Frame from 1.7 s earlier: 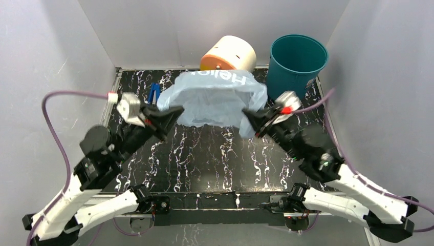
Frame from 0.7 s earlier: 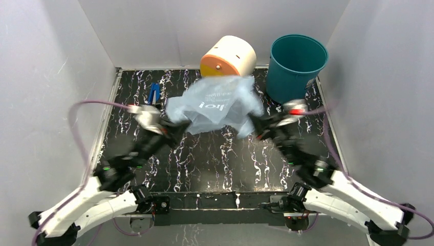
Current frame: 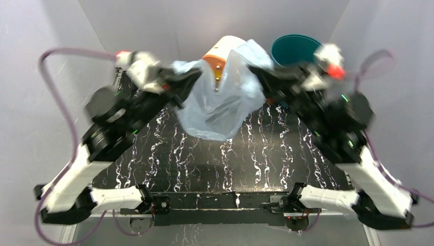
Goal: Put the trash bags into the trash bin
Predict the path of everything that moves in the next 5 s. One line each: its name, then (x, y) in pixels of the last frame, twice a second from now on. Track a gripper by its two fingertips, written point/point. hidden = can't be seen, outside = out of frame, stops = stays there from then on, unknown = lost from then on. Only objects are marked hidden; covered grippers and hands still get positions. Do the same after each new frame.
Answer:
light blue plastic trash bag: (221, 94) (224, 116) (226, 122) (221, 105) (224, 122) (225, 130) (223, 130) (216, 110) (218, 124) (208, 125) (208, 125)
robot's left gripper: (203, 70)/(204, 71) (205, 170)/(205, 170) (206, 141)/(207, 142) (200, 69)/(201, 69) (198, 148)/(199, 148) (191, 69)/(192, 70) (195, 159)/(196, 160) (191, 114)/(192, 115) (200, 126)/(201, 126) (209, 134)/(210, 134) (196, 139)/(197, 139)
robot's right gripper: (248, 64)/(248, 64) (251, 157)/(251, 157) (237, 134)/(237, 134) (227, 60)/(227, 60) (246, 152)/(246, 152) (256, 66)/(256, 66) (249, 148)/(249, 148) (255, 103)/(255, 103) (244, 119)/(244, 119) (232, 135)/(232, 135) (242, 136)/(242, 136)

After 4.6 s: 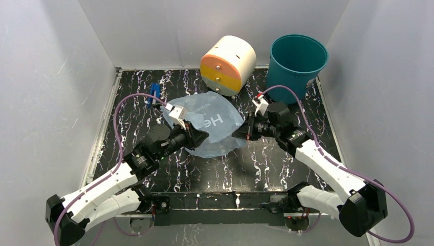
robot's left gripper: (207, 132)/(208, 133) (195, 140)/(196, 140) (198, 144)/(199, 144) (200, 145)/(202, 145) (209, 147)/(210, 147) (212, 149)/(214, 150) (210, 152)/(212, 152) (210, 153)/(213, 154) (210, 153)/(212, 154) (207, 154)/(210, 155) (212, 155)/(213, 155)
robot's right gripper: (233, 134)/(233, 134) (242, 135)/(242, 135) (243, 137)/(243, 137) (244, 141)/(244, 141) (230, 153)/(230, 153) (215, 145)/(217, 145) (221, 143)/(223, 143) (217, 145)/(217, 145) (211, 145)/(211, 145) (210, 151)/(210, 151) (207, 152)/(207, 152)

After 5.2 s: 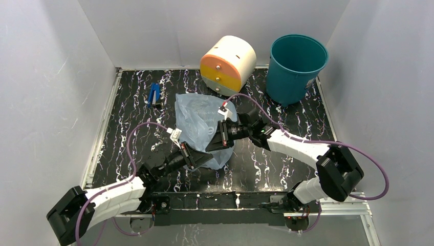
light blue plastic trash bag: (205, 128) (205, 129) (180, 115) (165, 117) (167, 118) (167, 119) (167, 119) (167, 119) (167, 119) (167, 121) (165, 128)
teal trash bin: (296, 69) (296, 69) (296, 69) (296, 69) (297, 70) (297, 77) (275, 93) (246, 108) (240, 112) stops
robot's left gripper: (213, 155)/(213, 155) (209, 129)/(209, 129) (172, 97)/(173, 97) (183, 120)/(184, 120) (185, 121)/(186, 121) (186, 121)/(187, 121) (185, 121)/(186, 122) (182, 120)/(183, 120) (177, 118)/(178, 118) stops
robot's right gripper: (206, 149)/(206, 149) (211, 127)/(220, 127) (251, 109)/(270, 109) (276, 56)/(295, 58) (271, 63)/(283, 64) (276, 67)/(276, 67) (262, 86)/(262, 86) (226, 122)/(226, 121) (220, 126)/(224, 120) (218, 135)/(220, 122) (202, 184)/(199, 166)

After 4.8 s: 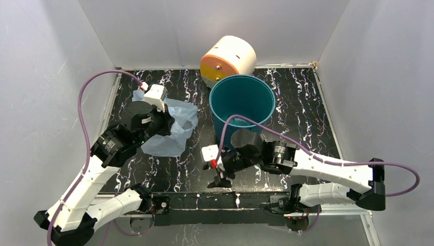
light blue plastic trash bag: (165, 124) (165, 137) (164, 145) (155, 147) (172, 153) (187, 159) (185, 161) (182, 162) (181, 162) (170, 147) (155, 125)
robot's left gripper: (173, 118)/(175, 119) (166, 124)/(167, 124) (167, 128)/(168, 129) (165, 125)/(165, 125) (162, 125)/(163, 125) (166, 129)/(167, 129) (162, 132)/(163, 132) (161, 132)/(162, 132) (161, 132)/(162, 132) (149, 120)/(150, 120) (141, 105)/(143, 105)
robot's right gripper: (206, 185)/(203, 168) (206, 173)/(207, 154) (200, 164)/(204, 146) (197, 149)/(197, 149) (205, 155)/(205, 155) (213, 167)/(222, 146) (219, 165)/(229, 144) (223, 182)/(231, 161) (203, 180)/(207, 170) (196, 159)/(196, 159) (184, 104)/(184, 104)

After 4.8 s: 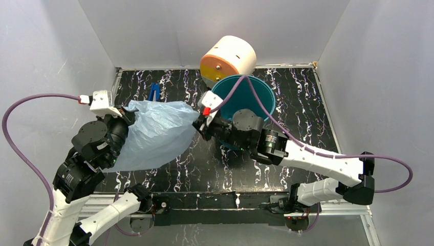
light blue plastic trash bag: (150, 135) (165, 104) (199, 95) (211, 97) (216, 97) (220, 97) (219, 96) (218, 96) (218, 96) (220, 97) (228, 94)
robot's left gripper: (138, 109)/(139, 109) (160, 86)/(161, 86) (181, 80)/(182, 80) (191, 85)/(192, 85) (193, 78)/(194, 78) (197, 78)/(198, 78) (198, 81)/(199, 82) (199, 82)/(200, 82) (199, 83)/(200, 83) (200, 83)/(201, 83) (224, 69)/(224, 70)
robot's right gripper: (185, 118)/(185, 118) (191, 83)/(191, 83) (232, 69)/(232, 69) (246, 83)/(246, 83) (252, 97)/(253, 97) (253, 94)/(269, 86) (243, 91)/(252, 86) (248, 92)/(261, 83) (238, 90)/(251, 76) (244, 90)/(244, 90) (253, 102)/(262, 99)

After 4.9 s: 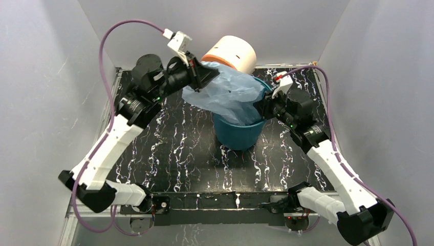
light blue plastic trash bag: (227, 94) (231, 95) (235, 96) (240, 99) (238, 99) (234, 99) (232, 99) (236, 100) (244, 103) (241, 108) (241, 108)
robot's left gripper: (219, 70)/(220, 71) (233, 70)/(234, 71) (244, 69)/(245, 70) (255, 88)/(255, 88) (243, 82)/(250, 83) (221, 78)/(231, 82) (209, 85)/(221, 89) (220, 97)/(221, 97) (243, 96)/(244, 96) (233, 111)/(233, 111) (230, 96)/(231, 96)
robot's right gripper: (254, 103)/(256, 102) (254, 98)/(270, 90) (257, 94)/(258, 93) (258, 99)/(264, 98) (256, 89)/(271, 84) (240, 83)/(254, 74) (230, 87)/(243, 76) (241, 87)/(241, 87) (252, 96)/(252, 96) (238, 112)/(238, 112) (253, 95)/(253, 95)

